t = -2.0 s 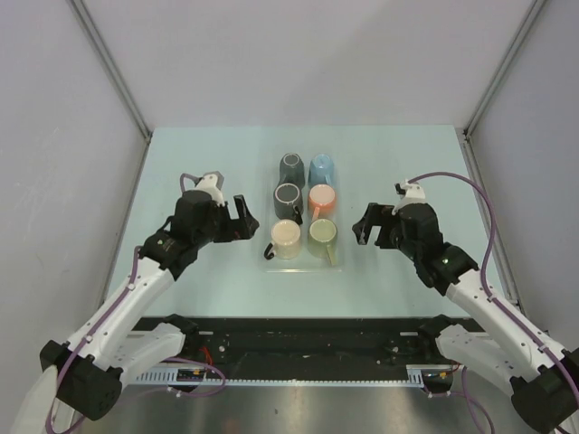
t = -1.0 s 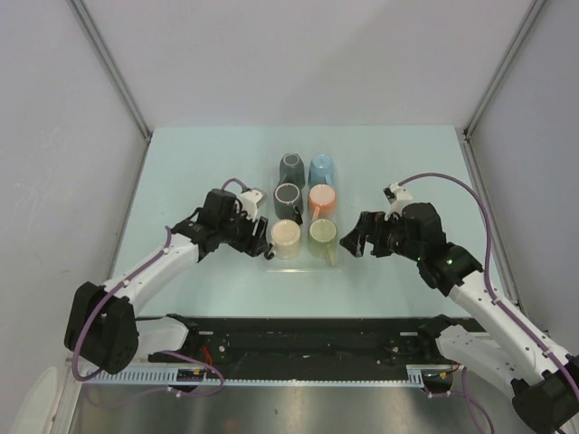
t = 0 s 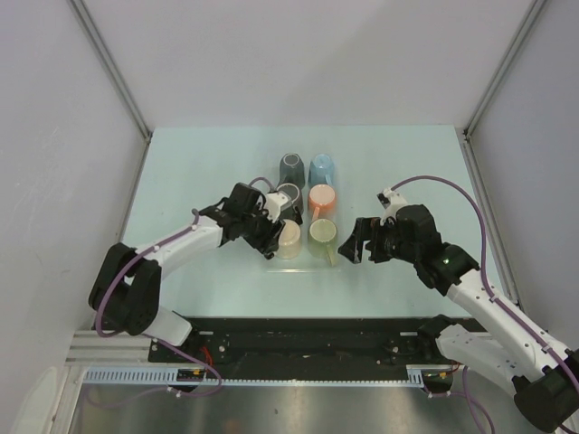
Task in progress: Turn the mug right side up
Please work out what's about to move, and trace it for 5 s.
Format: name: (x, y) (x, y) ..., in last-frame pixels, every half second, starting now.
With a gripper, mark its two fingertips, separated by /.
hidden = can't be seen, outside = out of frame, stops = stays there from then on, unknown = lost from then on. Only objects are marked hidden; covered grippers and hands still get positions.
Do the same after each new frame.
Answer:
cream mug with black handle: (287, 240) (288, 240) (289, 240) (289, 240) (289, 240) (287, 239) (285, 238) (283, 235) (283, 228) (286, 219) (289, 212)
robot's left gripper: (267, 239)/(277, 248) (272, 245)/(278, 251) (274, 246)/(280, 253) (273, 242)/(282, 251) (271, 244)/(279, 251) (277, 247)/(279, 250) (276, 246)/(278, 249) (267, 243)/(270, 245) (274, 234)/(276, 235) (281, 230)/(282, 231) (283, 233)/(283, 233)
robot's right gripper: (339, 250)/(364, 246) (341, 252)/(366, 248) (340, 255)/(365, 251) (339, 258)/(365, 253) (339, 259)/(366, 254) (339, 261)/(366, 256) (337, 262)/(364, 257) (333, 262)/(360, 256) (342, 241)/(360, 232) (332, 255)/(338, 244) (298, 262)/(305, 253)

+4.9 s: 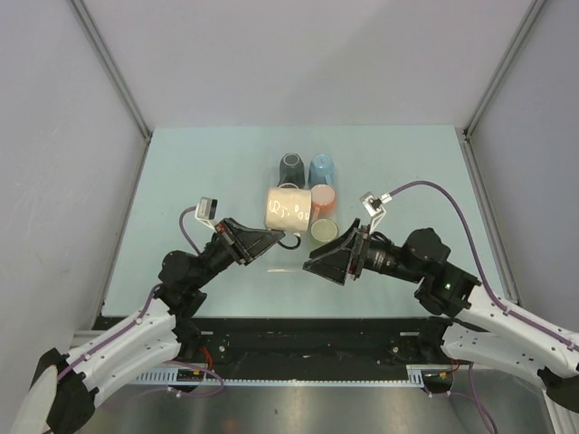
cream mug with black handle: (289, 212) (291, 214) (287, 211) (281, 209) (281, 215) (281, 221) (285, 222) (315, 194) (344, 167) hidden hidden
robot's left gripper: (283, 232)/(282, 232) (286, 237)/(286, 237) (285, 235)/(285, 236) (285, 236)/(284, 237) (286, 240)/(286, 241) (285, 248)/(285, 249) (287, 252)/(286, 256) (283, 253)/(283, 258) (272, 253)/(275, 258) (255, 251)/(262, 253) (250, 256)/(259, 256)
robot's right gripper: (303, 264)/(310, 254) (287, 249)/(293, 243) (286, 243)/(289, 240) (284, 240)/(285, 238) (284, 244)/(284, 243) (284, 249)/(285, 248) (287, 255)/(288, 253) (298, 246)/(300, 245) (337, 200)/(341, 199) (416, 163)/(421, 165) (433, 155)/(436, 156)

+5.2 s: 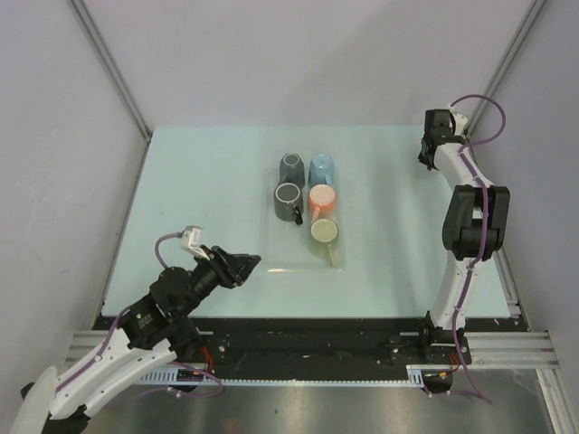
robot's left gripper: (249, 255)/(259, 256) (253, 257)/(264, 257) (255, 257)/(265, 256) (255, 257)/(265, 256) (241, 257)/(262, 254) (227, 253)/(247, 245) (236, 256)/(261, 247) (243, 258)/(268, 251) (243, 261)/(266, 256) stops
robot's right gripper: (431, 163)/(435, 164) (428, 166)/(431, 167) (426, 160)/(429, 162) (420, 157)/(435, 164) (394, 147)/(418, 158) (345, 205)/(376, 204) (341, 225)/(371, 224) (322, 256)/(349, 248) (326, 251)/(343, 245) (327, 253)/(341, 247) (327, 253)/(339, 247)

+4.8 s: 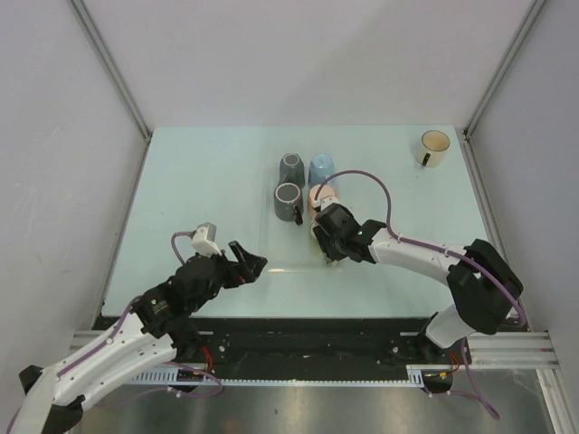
light green mug: (324, 240) (323, 239) (321, 238) (320, 237) (319, 232) (306, 211) (290, 209) (281, 214) (278, 215) stops
robot's left gripper: (241, 264)/(264, 259) (242, 267)/(265, 262) (242, 269)/(266, 264) (243, 269)/(266, 265) (249, 266)/(271, 263) (279, 249)/(286, 256) (292, 244)/(296, 252) (294, 241)/(296, 248) (294, 242)/(295, 246) (292, 245)/(291, 246) (291, 248)/(291, 249)
robot's right gripper: (327, 253)/(340, 248) (326, 252)/(336, 247) (328, 251)/(331, 250) (328, 253)/(331, 251) (327, 247)/(330, 246) (312, 227)/(313, 227) (297, 228)/(297, 228) (288, 235)/(289, 235) (284, 237)/(284, 237) (282, 238)/(283, 237) (282, 242)/(283, 241)

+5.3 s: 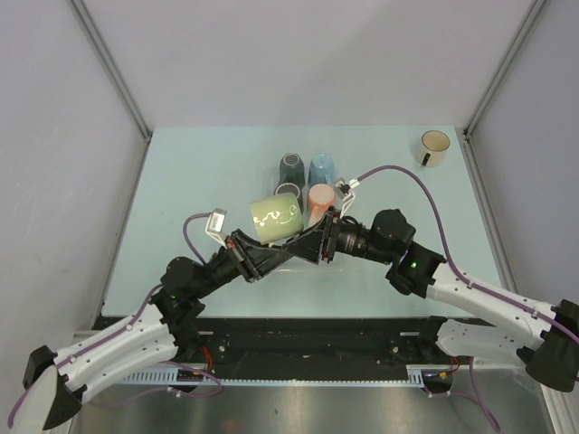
light green mug: (277, 220) (268, 214) (242, 182) (220, 147) (225, 154) (221, 155) (222, 160) stops
robot's left gripper: (291, 248)/(291, 249) (282, 242)/(282, 243) (266, 219)/(268, 219) (235, 176)/(238, 175) (227, 169)/(230, 168) (225, 176)/(228, 175) (226, 183)/(229, 182) (225, 183)/(228, 182) (220, 181)/(231, 179) (190, 169)/(221, 160) (205, 224)/(231, 215)
robot's right gripper: (282, 247)/(286, 242) (283, 249)/(288, 242) (299, 248)/(306, 241) (338, 237)/(352, 234) (349, 226)/(365, 225) (351, 223)/(367, 223) (350, 222)/(366, 222) (352, 221)/(368, 222) (352, 221)/(369, 221) (347, 221)/(364, 221) (324, 223)/(342, 222)

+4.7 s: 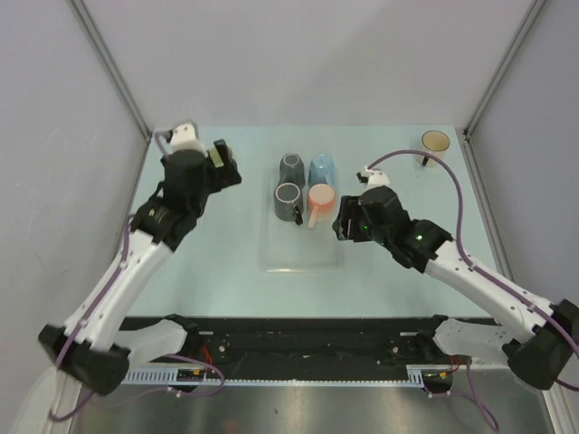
salmon pink mug: (321, 203) (321, 203) (321, 203) (321, 204) (321, 204) (321, 204) (321, 204) (321, 204) (322, 206) (319, 205) (305, 205)
robot's left gripper: (198, 172)/(231, 163) (203, 226)/(227, 218) (201, 238)/(224, 230) (202, 240)/(225, 232) (202, 240)/(225, 232) (202, 240)/(225, 232) (202, 242)/(225, 234) (203, 243)/(225, 235) (203, 243)/(226, 236) (214, 243)/(236, 236) (262, 239)/(268, 242)
robot's right gripper: (335, 225)/(353, 223) (309, 214)/(326, 214) (307, 217)/(323, 218) (311, 211)/(325, 214) (317, 213)/(330, 215) (318, 214)/(328, 215) (318, 214)/(325, 215) (320, 216)/(323, 216) (319, 216)/(323, 216) (322, 218)/(326, 218) (309, 220)/(311, 221)

